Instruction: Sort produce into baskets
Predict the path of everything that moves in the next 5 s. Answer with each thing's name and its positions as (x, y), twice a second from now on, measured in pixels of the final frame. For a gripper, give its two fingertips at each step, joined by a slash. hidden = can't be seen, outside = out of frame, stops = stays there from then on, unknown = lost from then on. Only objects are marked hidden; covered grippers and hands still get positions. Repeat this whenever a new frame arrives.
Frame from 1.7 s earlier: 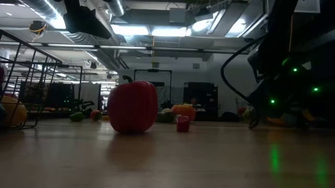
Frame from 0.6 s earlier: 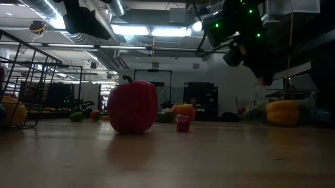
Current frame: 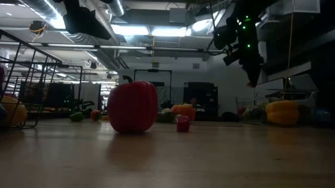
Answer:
robot's left gripper: (110, 37)/(110, 3) (110, 37)/(110, 4) (111, 37)/(110, 4) (111, 37)/(110, 4) (126, 32)/(130, 4) (129, 40)/(131, 16) (135, 50)/(144, 35) (136, 53)/(146, 40) (136, 57)/(147, 45) (135, 58)/(145, 46) (134, 57)/(143, 45)
robot's right gripper: (253, 86)/(253, 85) (251, 89)/(252, 88) (255, 90)/(257, 89) (253, 90)/(256, 88) (252, 90)/(256, 89) (243, 77)/(247, 78) (212, 51)/(214, 57) (201, 49)/(201, 53) (183, 70)/(183, 72) (164, 96)/(166, 93) (161, 107)/(165, 102)

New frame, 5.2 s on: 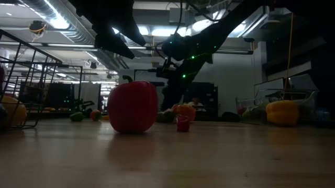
orange-red tomato: (183, 113) (184, 113) (186, 113) (192, 113) (201, 113) stops
green cucumber: (164, 117) (164, 117) (165, 117) (164, 117) (163, 116) (161, 115) (160, 113) (158, 111) (190, 100) (222, 89) (254, 77)
small pale green sprout: (180, 119) (180, 119) (185, 119) stops
robot's right gripper: (163, 109)/(167, 104) (163, 111)/(167, 107) (165, 114)/(168, 111) (166, 116)/(170, 113) (168, 123)/(170, 120) (163, 121)/(165, 118) (164, 123)/(164, 123) (166, 114)/(166, 114) (185, 83)/(185, 83) (229, 67)/(229, 67) (268, 67)/(268, 67)

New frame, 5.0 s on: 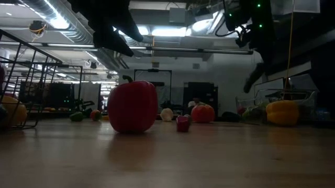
orange-red tomato: (203, 113) (203, 113) (203, 113) (203, 113) (203, 113) (201, 113) (191, 113) (167, 113) (149, 113) hidden hidden
green cucumber: (254, 77) (256, 91) (258, 104) (263, 112) stops
robot's left gripper: (133, 54)/(141, 41) (133, 54)/(141, 41) (133, 54)/(141, 41) (133, 54)/(141, 41) (133, 54)/(141, 41) (133, 54)/(141, 41) (133, 54)/(141, 41) (133, 54)/(141, 40) (133, 54)/(141, 41) (136, 56)/(146, 43) (138, 66)/(152, 55)
robot's right gripper: (268, 67)/(268, 67) (269, 68)/(269, 68) (267, 69)/(269, 67) (240, 69)/(242, 69) (222, 90)/(224, 88) (217, 108)/(218, 105) (206, 112)/(208, 111) (183, 113)/(185, 113) (162, 115)/(165, 114) (157, 111)/(159, 111) (162, 109)/(164, 110)

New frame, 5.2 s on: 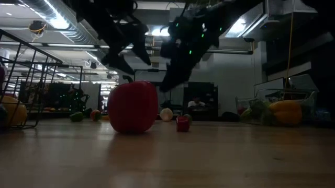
robot's left gripper: (135, 73)/(150, 64) (132, 84)/(146, 78) (132, 83)/(147, 78) (133, 82)/(146, 79) (133, 82)/(145, 79) (131, 83)/(145, 80) (128, 86)/(142, 85) (128, 103)/(143, 103) (131, 113)/(146, 114) (136, 113)/(150, 114) (138, 110)/(150, 111)
robot's right gripper: (161, 91)/(164, 92) (163, 64)/(165, 67) stops

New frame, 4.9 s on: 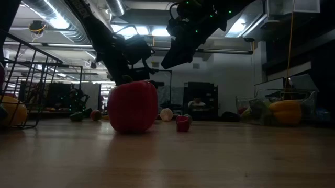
orange-red tomato: hidden hidden (76, 40) (24, 20) hidden hidden hidden hidden hidden hidden hidden
robot's left gripper: (137, 112)/(149, 114) (129, 82)/(140, 79) (77, 45)/(79, 24) outside outside outside outside outside outside (1, 28)/outside (40, 36)/(45, 5)
robot's right gripper: (163, 65)/(165, 68) (163, 65)/(165, 68) (163, 65)/(165, 68) (163, 65)/(165, 68) (163, 65)/(165, 68) (163, 65)/(165, 68) (163, 65)/(165, 68) (163, 65)/(165, 68) (163, 65)/(165, 68) (163, 65)/(165, 68) (164, 66)/(170, 73)

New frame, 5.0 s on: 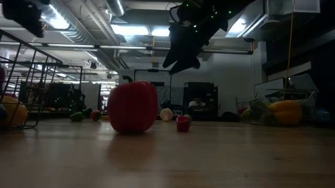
red bell pepper: (132, 107) (132, 107) (132, 107) (132, 107) (132, 107) (131, 107) (130, 107) (134, 80) (192, 52) (231, 66) (241, 84)
robot's left gripper: (40, 36)/(45, 5) (71, 38)/(71, 9) (75, 40)/(74, 14) (76, 40)/(77, 14) (79, 38)/(80, 11) stops
robot's right gripper: (164, 66)/(170, 73) (164, 66)/(171, 74) (148, 27)/(150, 46) (142, 18)/(145, 31) (123, 49)/(127, 53) (120, 76)/(124, 76) (125, 85)/(126, 84) (130, 61)/(130, 62) (185, 32)/(185, 32) (224, 57)/(224, 57) (235, 78)/(236, 78)

